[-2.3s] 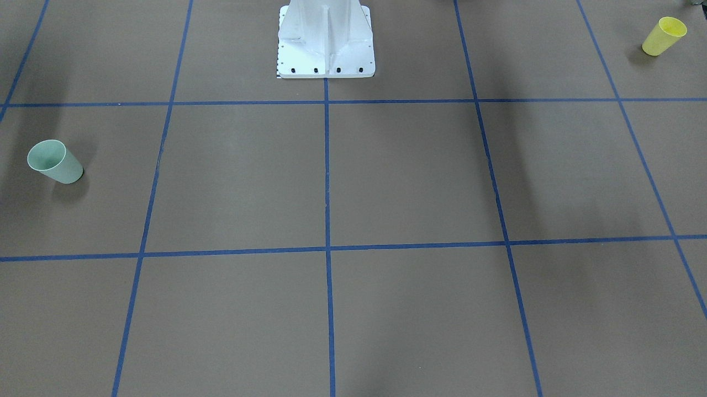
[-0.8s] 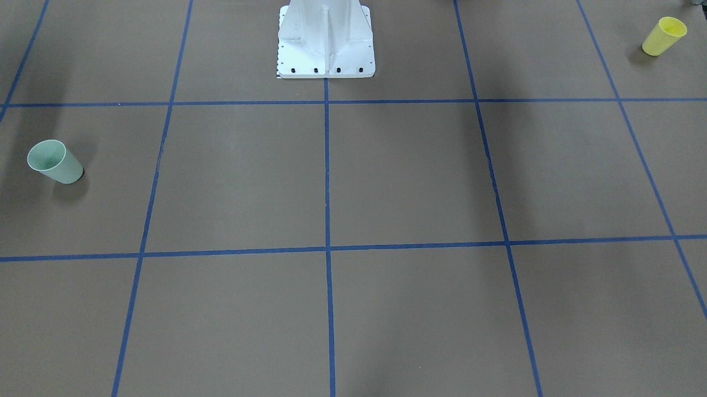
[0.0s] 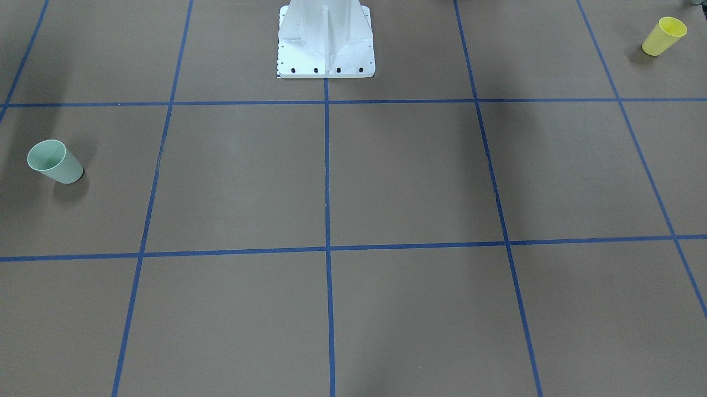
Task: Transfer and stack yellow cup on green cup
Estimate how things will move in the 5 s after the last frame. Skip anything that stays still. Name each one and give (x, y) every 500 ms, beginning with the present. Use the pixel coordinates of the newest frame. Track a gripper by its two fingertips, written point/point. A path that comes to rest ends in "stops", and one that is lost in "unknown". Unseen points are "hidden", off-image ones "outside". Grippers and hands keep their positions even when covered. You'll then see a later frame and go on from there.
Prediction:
robot's left gripper: outside outside outside outside outside outside outside outside outside (675, 32)/(705, 51) (661, 40)/(689, 57)

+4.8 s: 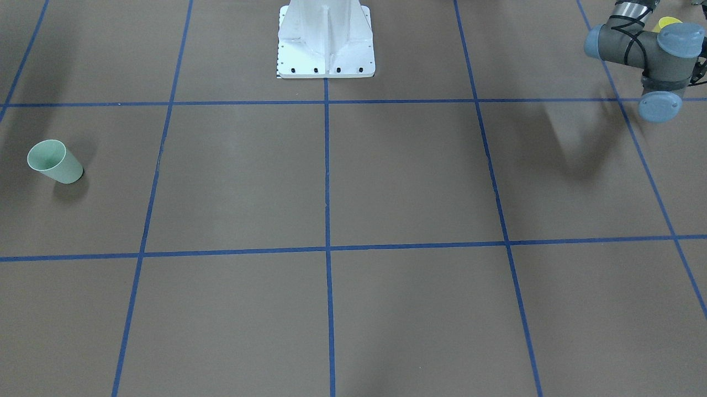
yellow cup: (664, 36) (664, 36) (664, 36) (664, 36) (664, 36) (664, 36) (664, 36) (666, 35) (674, 25) (683, 15) hidden
robot's left gripper: (664, 39)/(693, 56) (654, 40)/(683, 56) (650, 38)/(678, 52) (651, 35)/(679, 47) (646, 34)/(674, 44) (646, 31)/(673, 40) (646, 31)/(673, 39) (649, 30)/(669, 36) (650, 28)/(669, 35) (669, 11)/(688, 19) outside

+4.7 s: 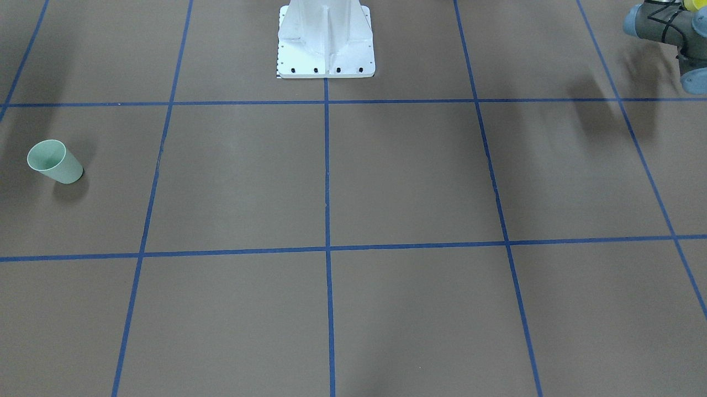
yellow cup: (686, 12) hidden hidden hidden hidden hidden hidden hidden hidden hidden (560, 105)
robot's left gripper: (678, 2)/(697, 11) outside outside outside outside outside outside outside outside (645, 147)/(611, 115) (544, 134)/(524, 103)

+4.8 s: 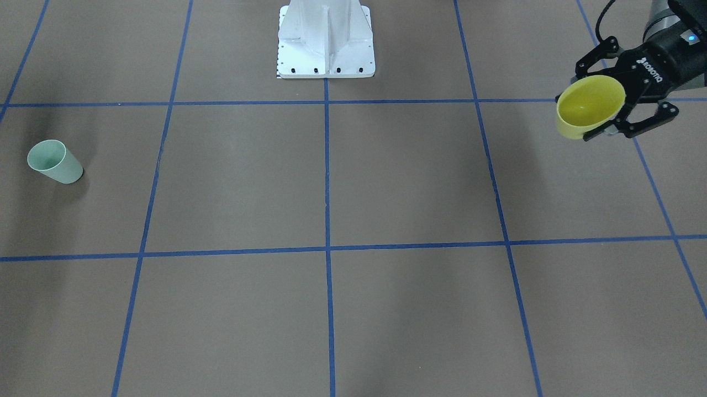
yellow cup: (589, 107) (510, 102) (442, 100) (399, 104) (379, 105) (375, 103) (374, 102) (372, 101) (371, 100) (370, 101) (363, 103)
robot's left gripper: (587, 139)/(561, 106) (469, 126)/(458, 97) (408, 119)/(401, 91) (383, 126)/(374, 99) (372, 130)/(363, 103) (370, 128)/(361, 101) (368, 126)/(359, 99) (366, 123)/(357, 97) stops
robot's right gripper: outside (57, 154)/(16, 177) (196, 124)/(155, 146) (292, 96)/(248, 115) (339, 78)/(294, 96) (358, 84)/(312, 100) (364, 91)/(317, 105) (366, 104)/(320, 115) (374, 101)/(330, 112) (368, 105)/(345, 111) (356, 110)/(354, 110)

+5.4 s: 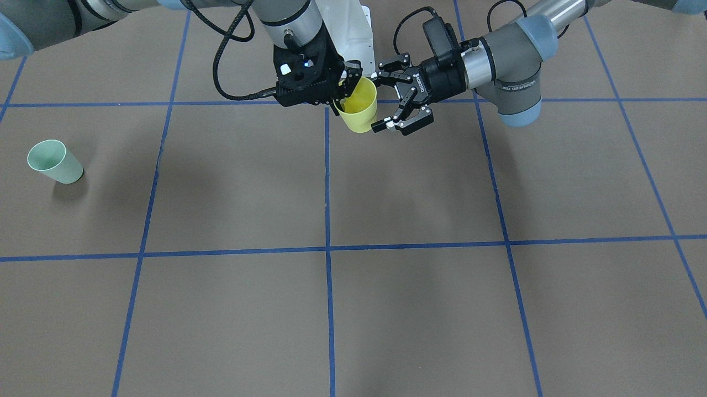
yellow cup: (358, 105) (302, 134) (245, 164) (181, 187) (114, 198) (58, 194) (34, 177) (14, 158) (7, 139) (18, 130) (32, 133)
robot's left gripper: (372, 129)/(360, 93) (375, 134)/(363, 99) (402, 172)/(382, 136) (453, 213)/(421, 181) (546, 248)/(503, 225) (665, 246)/(614, 225) outside outside outside outside outside
robot's right gripper: (345, 114)/(343, 115) (298, 140)/(296, 140) (218, 182)/(217, 182) (160, 201)/(158, 201) (97, 209)/(95, 209) (43, 206)/(41, 206) (15, 186)/(13, 186) outside outside (14, 132)/(12, 133) (30, 135)/(28, 135)

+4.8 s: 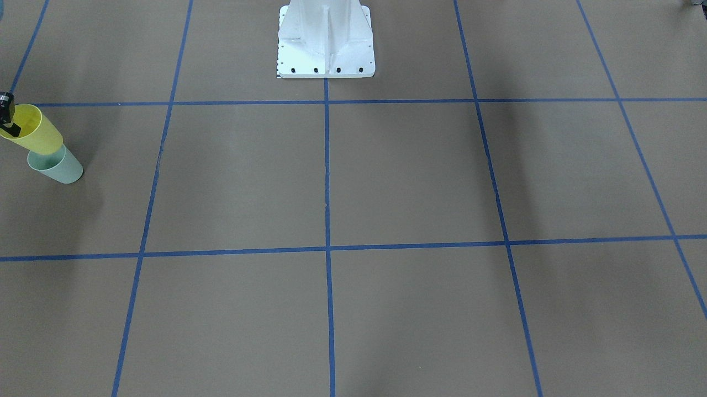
yellow cup: (33, 130) (29, 137) (27, 142) (30, 144) (37, 149) (45, 155) stops
robot's right gripper: (29, 134)/(28, 134) (27, 138)/(25, 139) (26, 145)/(25, 145) (29, 147)/(28, 147) (34, 147)/(32, 147) (53, 148)/(29, 151) (25, 147)/outside outside outside outside outside

